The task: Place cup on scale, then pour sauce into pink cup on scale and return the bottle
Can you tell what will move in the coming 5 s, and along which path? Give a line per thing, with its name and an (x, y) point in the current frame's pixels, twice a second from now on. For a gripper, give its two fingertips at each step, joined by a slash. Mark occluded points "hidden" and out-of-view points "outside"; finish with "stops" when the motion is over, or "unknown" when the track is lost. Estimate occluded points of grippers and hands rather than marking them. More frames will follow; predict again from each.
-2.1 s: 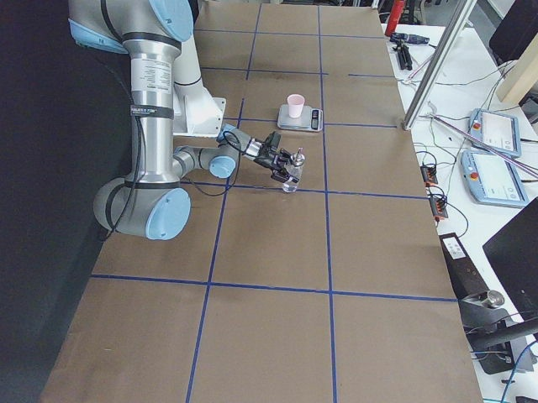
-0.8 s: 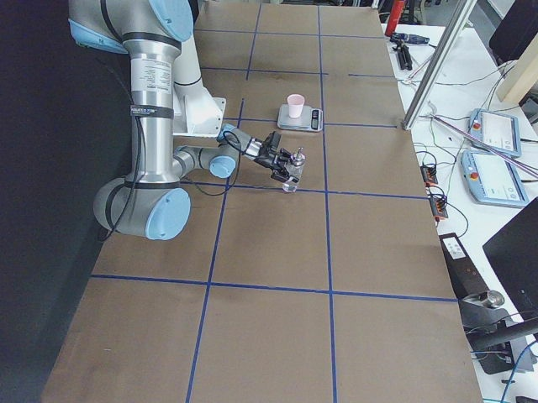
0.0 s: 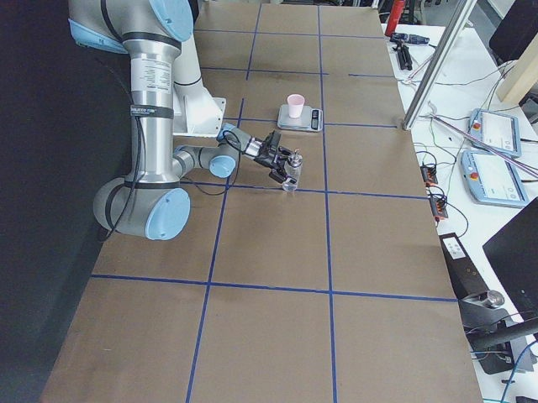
robot's right gripper: (299, 166)/(295, 182) (294, 163)/(290, 179) (279, 161)/(277, 178) (266, 163)/(265, 179) (264, 149)/(262, 165) (274, 134)/(273, 150) (297, 149)/(299, 164) (317, 188)/(326, 206) (307, 228)/(320, 253) (293, 242)/(306, 269) (286, 252)/(298, 279)

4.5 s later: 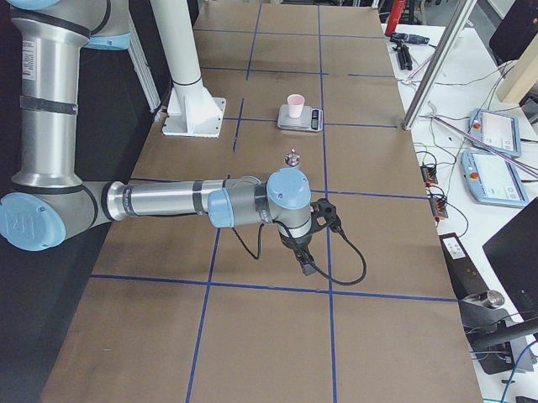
robot's right gripper: (293, 243)/(306, 269) (286, 252)/(298, 280) (291, 250)/(302, 278) (296, 241)/(302, 270) (297, 245)/(302, 274) (305, 246)/(307, 275) (310, 258)/(314, 288) stops

